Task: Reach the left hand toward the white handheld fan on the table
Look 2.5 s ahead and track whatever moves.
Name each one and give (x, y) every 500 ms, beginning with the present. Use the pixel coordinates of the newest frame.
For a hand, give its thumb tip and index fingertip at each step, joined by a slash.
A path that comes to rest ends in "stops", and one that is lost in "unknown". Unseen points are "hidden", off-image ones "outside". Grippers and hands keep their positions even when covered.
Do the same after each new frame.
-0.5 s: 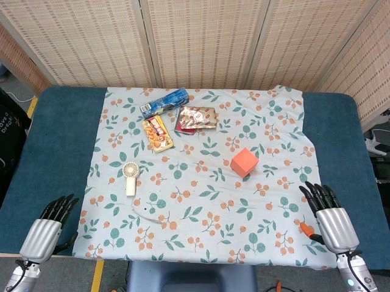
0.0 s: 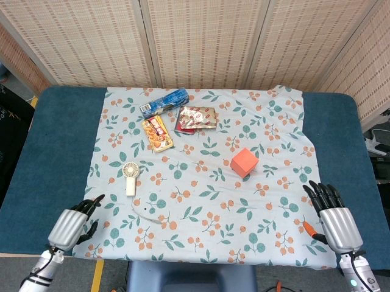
left robot hand: (96, 222)/(104, 195) (114, 210)/(125, 184) (118, 205)/(131, 181) (118, 202)/(130, 178) stops

